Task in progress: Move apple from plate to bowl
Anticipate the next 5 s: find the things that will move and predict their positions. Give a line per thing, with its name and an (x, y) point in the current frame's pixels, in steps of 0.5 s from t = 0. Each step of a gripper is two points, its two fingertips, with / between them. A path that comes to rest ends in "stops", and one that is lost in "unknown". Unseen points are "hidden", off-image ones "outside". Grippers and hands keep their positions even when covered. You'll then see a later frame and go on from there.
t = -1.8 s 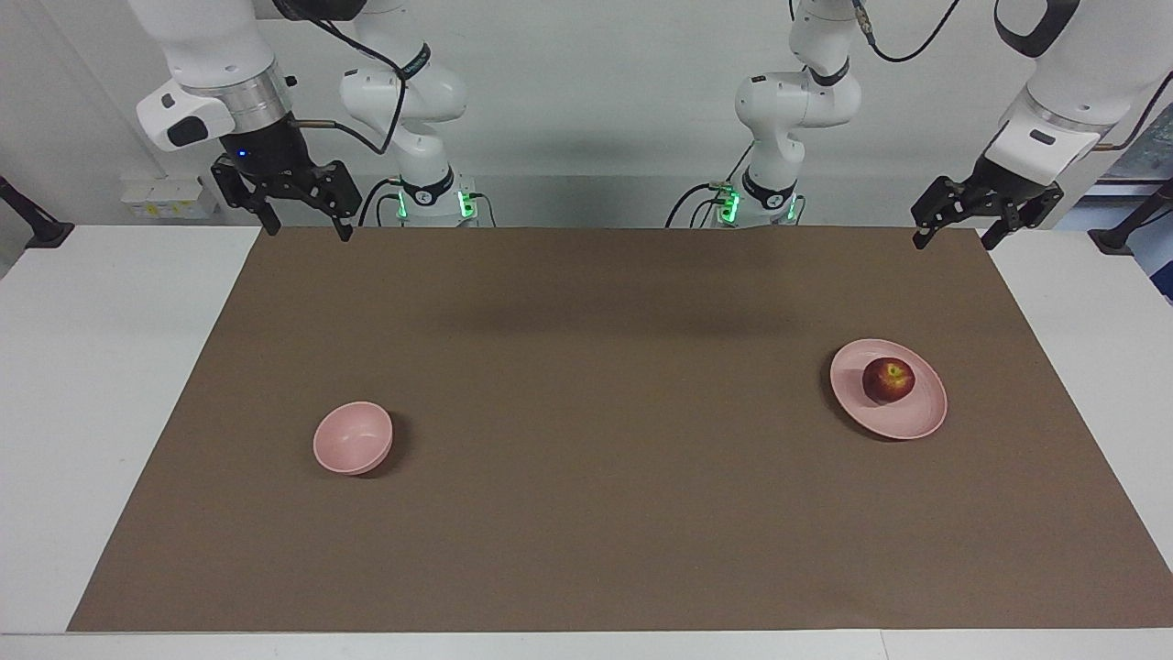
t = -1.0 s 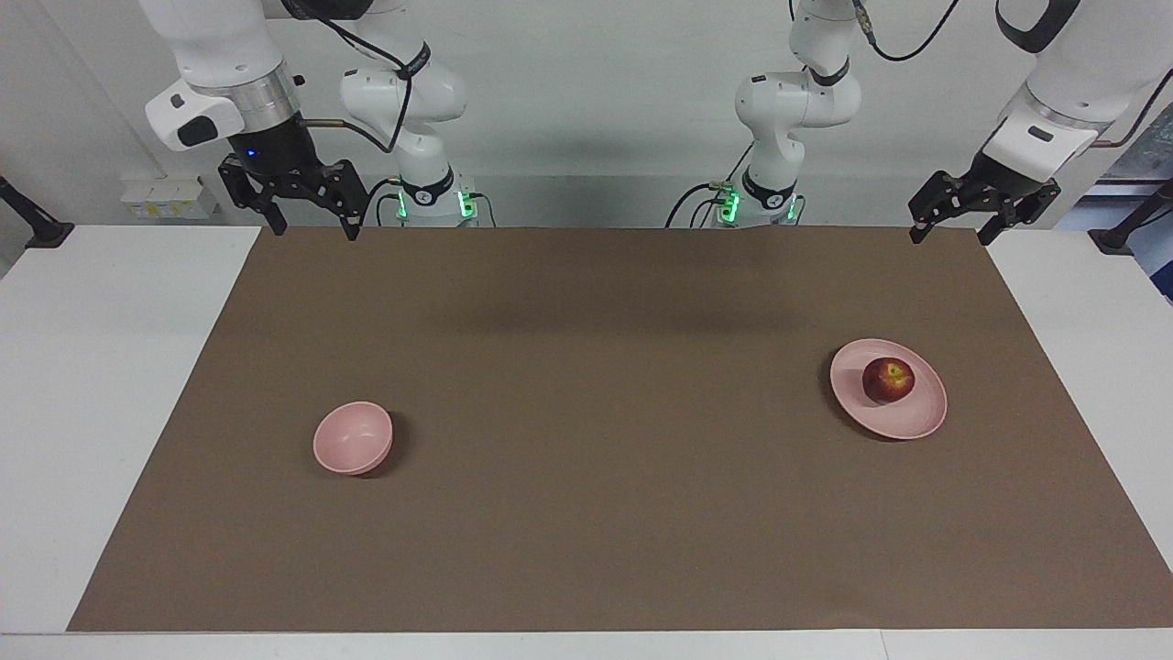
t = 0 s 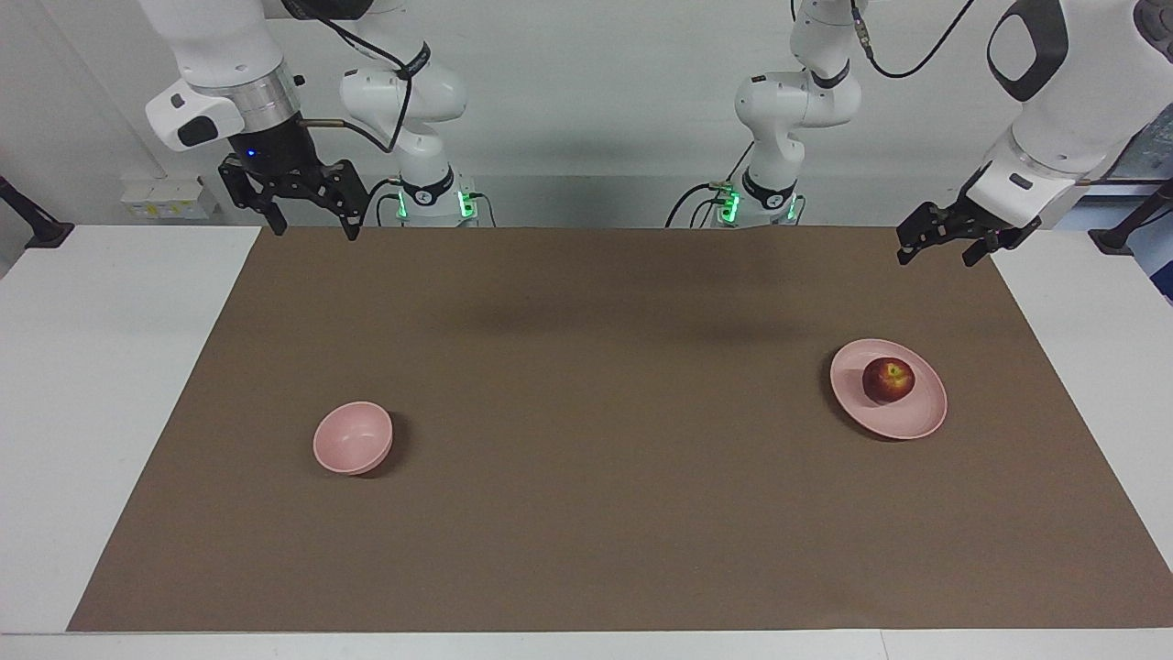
red apple: (889, 379) (889, 379) (889, 379) (889, 379) (889, 379) (889, 379) (880, 371) (869, 362) (814, 347) (761, 330) (656, 284)
robot's left gripper: (906, 259)/(966, 260) (902, 304)/(960, 304) (889, 343)/(943, 344) (873, 364)/(924, 365) (874, 377)/(924, 380) (868, 385)/(916, 387) (860, 380)/(899, 382) (839, 365)/(874, 363) (783, 354)/(804, 343) (714, 325)/(729, 308) (638, 289)/(651, 270)
robot's right gripper: (282, 229)/(350, 234) (282, 229)/(350, 234) (282, 229)/(350, 234) (281, 229)/(349, 234) (281, 229)/(349, 234) (280, 229)/(348, 234) (280, 229)/(348, 234) (278, 229)/(346, 234) (278, 229)/(346, 234) (293, 231)/(360, 232) (360, 238)/(416, 221)

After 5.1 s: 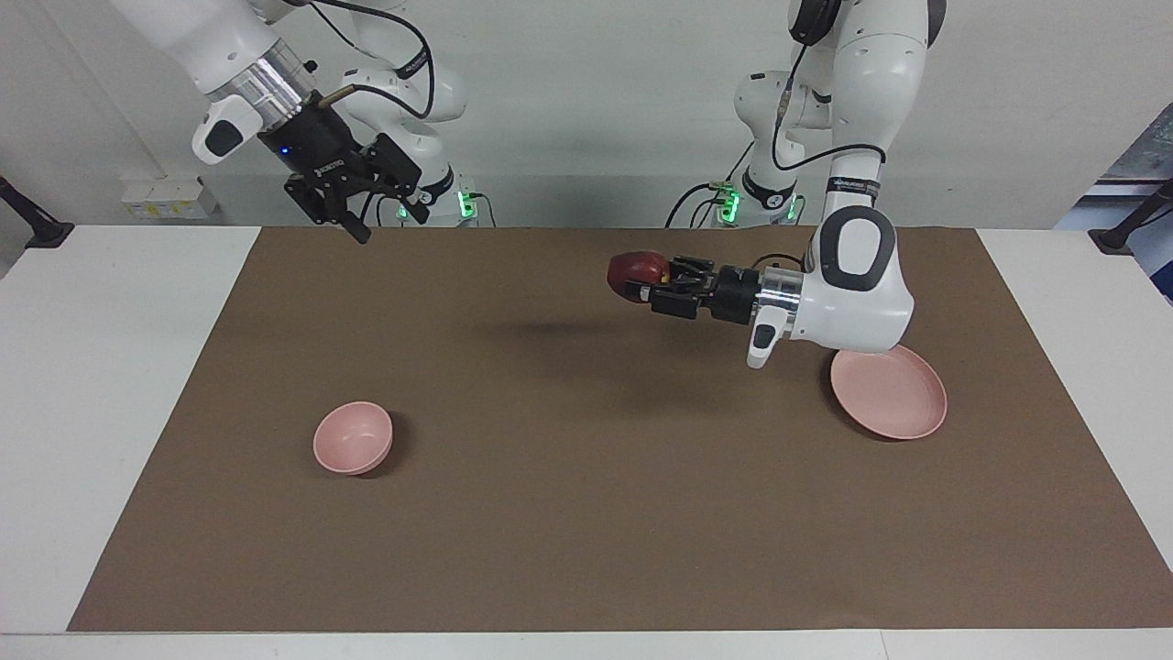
red apple: (636, 275) (604, 266) (525, 221) (502, 213) (487, 206) (481, 203) (479, 206) (462, 224) (419, 264) (383, 301) (363, 357)
robot's left gripper: (624, 285)/(637, 267) (543, 257)/(553, 235) (503, 228)/(511, 203) (485, 223)/(493, 197) (483, 222)/(490, 195) (473, 216)/(481, 190) (473, 217)/(481, 191) (477, 215)/(485, 185) (505, 254)/(522, 234) (551, 299)/(584, 290) (629, 347)/(668, 335)
robot's right gripper: (377, 235)/(429, 214) (440, 221)/(473, 181) (455, 237)/(475, 193) (467, 221)/(481, 172) (470, 240)/(485, 194) (486, 236)/(502, 190) (490, 234)/(504, 195) (468, 249)/(481, 214) (398, 303)/(424, 280) (347, 354)/(386, 347) (326, 409)/(374, 412)

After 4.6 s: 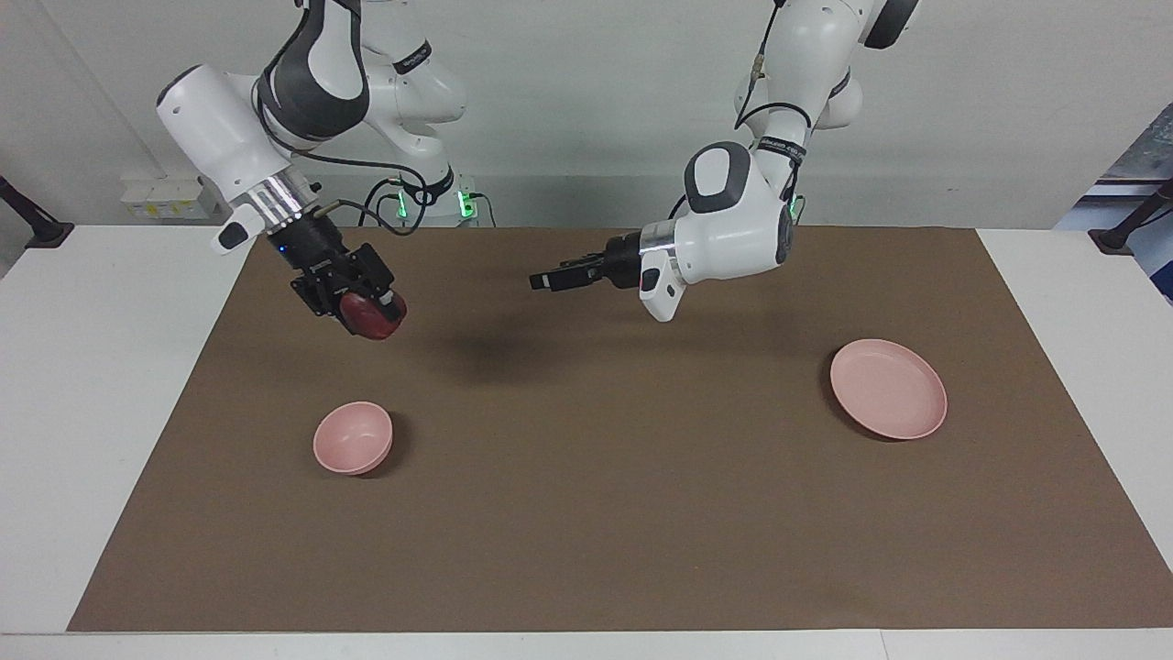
red apple: (372, 312) (360, 371) (349, 430) stops
robot's left gripper: (565, 310)/(601, 302) (652, 358)/(690, 344) (731, 388)/(769, 370) (807, 396)/(853, 389) (891, 377)/(950, 380) (932, 315)/(1000, 322) (921, 250)/(989, 254) (912, 246)/(978, 251) (903, 225)/(968, 232) (897, 218)/(961, 226) (895, 216)/(959, 224)
robot's right gripper: (340, 371)/(382, 368) (325, 419)/(373, 422) (324, 441)/(371, 447) (322, 439)/(368, 445) (324, 441)/(370, 448) (318, 441)/(369, 449) (302, 436)/(359, 446) (276, 374)/(338, 385) (254, 282)/(321, 292) (263, 224)/(330, 233) (269, 208)/(336, 215)

